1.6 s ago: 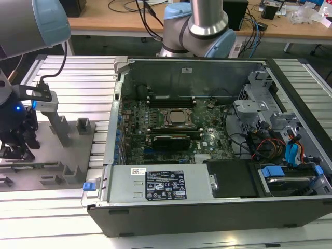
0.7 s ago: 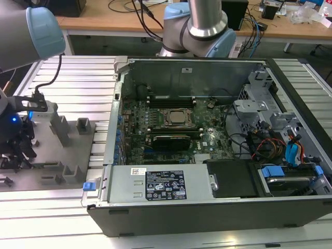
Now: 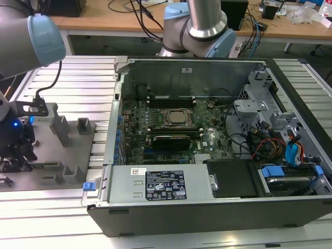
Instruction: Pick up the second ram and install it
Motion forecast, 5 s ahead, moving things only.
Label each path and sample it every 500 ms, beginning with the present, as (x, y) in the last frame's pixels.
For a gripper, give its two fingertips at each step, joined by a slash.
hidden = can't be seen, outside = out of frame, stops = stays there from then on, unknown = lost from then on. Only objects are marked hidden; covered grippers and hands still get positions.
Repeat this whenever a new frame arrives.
green RAM stick: (31, 165) (31, 165) (31, 165) (30, 164) (30, 163) (29, 163) (27, 160) (25, 158) (23, 155) (21, 152) (18, 149)
gripper: (28, 164)/(24, 173) (28, 165)/(25, 172) (27, 168)/(26, 169) (27, 168)/(26, 169) (27, 168)/(26, 169) (25, 166)/(24, 167) (23, 164)/(22, 165) (20, 161)/(19, 162) (17, 157)/(16, 159) (14, 154)/(13, 156) (12, 152)/(11, 153)

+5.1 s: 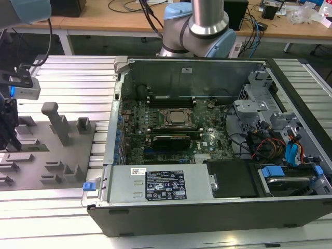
green RAM stick: (18, 148) (14, 145) (11, 140) (7, 135) (5, 129) (4, 123) (2, 117) (1, 111) (0, 106) (0, 102) (0, 102)
gripper: (11, 151)/(10, 153) (8, 148)/(7, 150) (4, 143)/(3, 144) outside outside outside outside outside outside outside outside

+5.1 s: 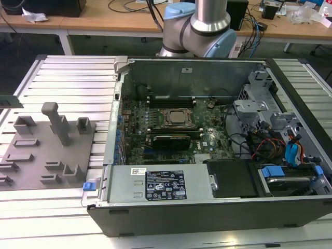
green RAM stick: (0, 102) (0, 102) (7, 101) (22, 101) (35, 101) (49, 100) (61, 99) (71, 99) (83, 97) (93, 95) (102, 94)
gripper: outside outside (5, 104)/(4, 106) (20, 104)/(19, 106) (35, 104)/(35, 105) (46, 103)/(45, 105) (58, 103)/(58, 104) (70, 102)/(69, 103) (81, 100)/(81, 101) (91, 98)/(90, 99) (99, 96)/(99, 98)

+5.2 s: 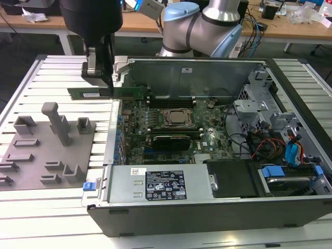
green RAM stick: (106, 93) (115, 92) (130, 90) (140, 89) (147, 86) (159, 80) (165, 77) (175, 79) (186, 86) (188, 88) (189, 91)
gripper: (103, 96)/(103, 97) (113, 95)/(113, 96) (127, 93)/(127, 95) (136, 92)/(136, 93) (144, 90)/(144, 91) (154, 83)/(154, 84) (162, 78)/(162, 79) (176, 82)/(176, 83) (182, 88)/(182, 89) (185, 92)/(185, 93) (185, 94)/(185, 95)

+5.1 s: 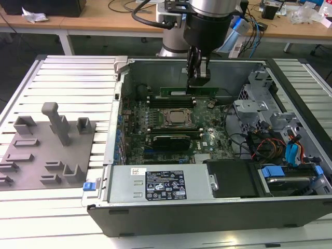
green RAM stick: (189, 92) (189, 92) (189, 93) (189, 97) (188, 100) (188, 101) (188, 103) (188, 104) (187, 106) (186, 108) (186, 109)
gripper: (185, 94)/(185, 95) (185, 94)/(185, 95) (185, 94)/(185, 96) (184, 100)/(184, 102) (184, 102)/(184, 103) (183, 104)/(183, 105) (183, 105)/(183, 106) (183, 107)/(183, 108) (183, 108)/(183, 109) (182, 110)/(182, 111) (182, 112)/(182, 113)

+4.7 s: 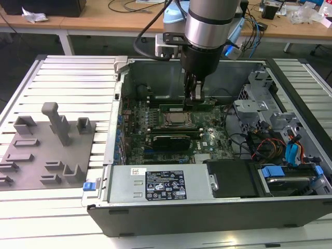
green RAM stick: (186, 108) (186, 110) (185, 111) (185, 111) (184, 110) (183, 111) (183, 112) (182, 114) (180, 117) (179, 121) (177, 124)
gripper: (182, 110)/(182, 112) (182, 112)/(182, 114) (181, 113)/(181, 114) (180, 112)/(180, 113) (180, 113)/(180, 114) (180, 113)/(180, 114) (179, 114)/(179, 116) (178, 116)/(178, 118) (175, 119)/(175, 120) (173, 123)/(173, 124) (173, 126)/(173, 128)

